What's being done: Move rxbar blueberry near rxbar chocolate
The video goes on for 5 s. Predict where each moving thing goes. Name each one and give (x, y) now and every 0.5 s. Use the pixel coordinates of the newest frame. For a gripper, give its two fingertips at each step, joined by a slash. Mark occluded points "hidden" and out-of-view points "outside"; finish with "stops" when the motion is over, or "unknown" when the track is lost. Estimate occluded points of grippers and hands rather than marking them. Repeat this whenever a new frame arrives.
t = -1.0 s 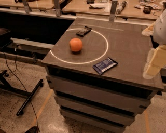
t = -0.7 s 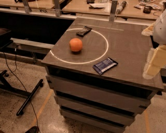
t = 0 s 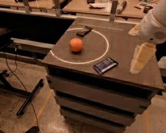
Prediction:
blue blueberry rxbar: (105, 66) (105, 66) (105, 66) (105, 66) (106, 65) (107, 61) (108, 51) (109, 38) (109, 36) (106, 34) (102, 30)
robot gripper: (133, 71)/(129, 33) (119, 71)/(116, 39) (110, 73)/(107, 46) (104, 74)/(103, 53) (101, 71)/(100, 59) (102, 65)/(101, 55) (103, 54)/(102, 45) (104, 41)/(103, 32) (104, 39)/(103, 30) (101, 37)/(101, 28) (97, 34)/(97, 24)

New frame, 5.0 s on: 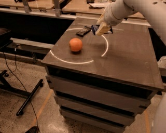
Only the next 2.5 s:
blue blueberry rxbar: (102, 30) (98, 25) (98, 23) (98, 22) (96, 26) (94, 29)
robot gripper: (97, 34)/(97, 24) (93, 29)/(94, 19) (93, 26)/(95, 17) (93, 25)/(97, 14) (92, 28)/(99, 10) (92, 30)/(102, 6)

